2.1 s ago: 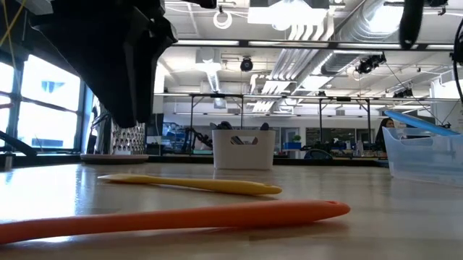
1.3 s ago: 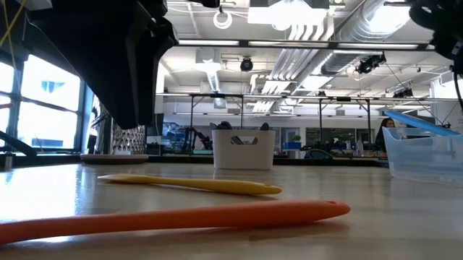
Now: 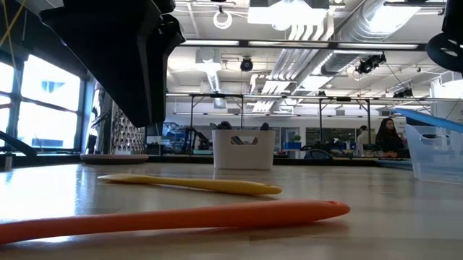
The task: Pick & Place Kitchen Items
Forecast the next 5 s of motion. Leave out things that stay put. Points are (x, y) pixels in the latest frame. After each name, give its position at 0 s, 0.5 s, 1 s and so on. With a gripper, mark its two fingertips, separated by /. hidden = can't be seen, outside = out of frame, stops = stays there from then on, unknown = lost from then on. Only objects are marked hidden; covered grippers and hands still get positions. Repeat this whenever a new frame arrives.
black-handled utensil: (446, 51) (444, 59) (436, 95) (430, 116) stops
robot's left gripper: (159, 103)/(147, 103) (159, 103)/(147, 103) (159, 103)/(147, 103) (151, 105)/(137, 104) (105, 106)/(81, 109) (136, 106)/(113, 109) (152, 100)/(111, 112) (159, 110)/(113, 119) (175, 127)/(126, 127) (147, 166)/(85, 174) (148, 179)/(93, 174)

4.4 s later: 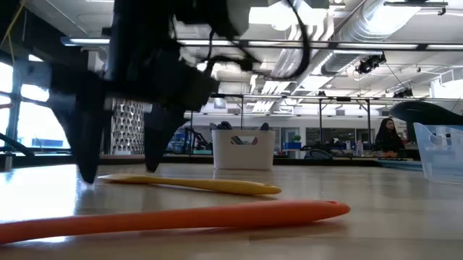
robot's left gripper: (151, 157)/(91, 163) (148, 178)/(90, 176) (153, 179)/(105, 177) (152, 192)/(106, 200) (150, 199)/(105, 214) (148, 202)/(116, 212) (148, 204)/(122, 212) (138, 209)/(127, 211) (134, 212)/(132, 212) (139, 207)/(138, 208) (142, 189)/(140, 190)

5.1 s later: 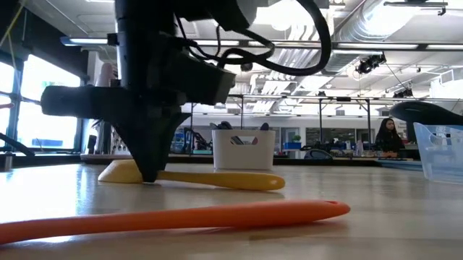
yellow spatula: (191, 177) hidden hidden hidden (12, 7) (6, 19) hidden hidden hidden hidden hidden
robot's left gripper: (138, 188)/(137, 189) (147, 109)/(147, 109) outside outside outside outside outside outside outside outside outside

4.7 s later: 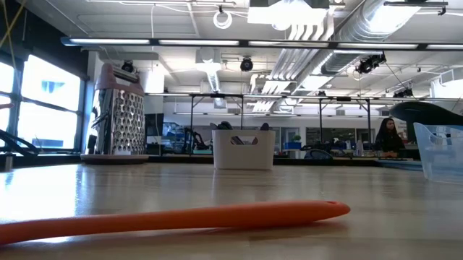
orange spatula: (174, 220) (174, 220) (174, 220) (174, 220) (174, 220) (174, 220) (174, 220) (174, 220) (174, 220) (174, 217) (167, 206)
robot's left gripper: outside outside outside (71, 61)/outside (58, 113)/outside (42, 151)/outside (25, 152)/outside (8, 181)/outside (3, 252)/outside (16, 257)/outside outside

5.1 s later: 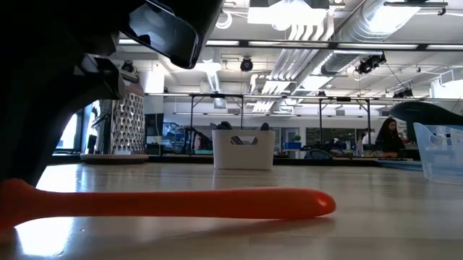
orange spatula: (166, 204) (163, 200) (129, 75) (109, 1) hidden hidden hidden (4, 14) (3, 39) (2, 82) hidden
robot's left gripper: outside outside (88, 69)/(87, 69) outside outside outside outside outside outside outside outside

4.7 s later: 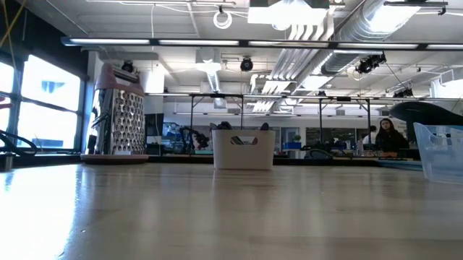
robot's left gripper: outside outside outside (99, 33)/(99, 33) (94, 24)/(94, 24) (98, 38)/(98, 38) (98, 56)/(98, 56) (104, 65)/(104, 65) (114, 72)/(114, 72) (110, 74)/(110, 74) (110, 69)/(110, 69)
robot's right gripper: outside outside outside outside (332, 50)/(332, 51) (341, 64)/(341, 64) (339, 75)/(339, 76) (331, 93)/(331, 93) (328, 96)/(328, 96) stops

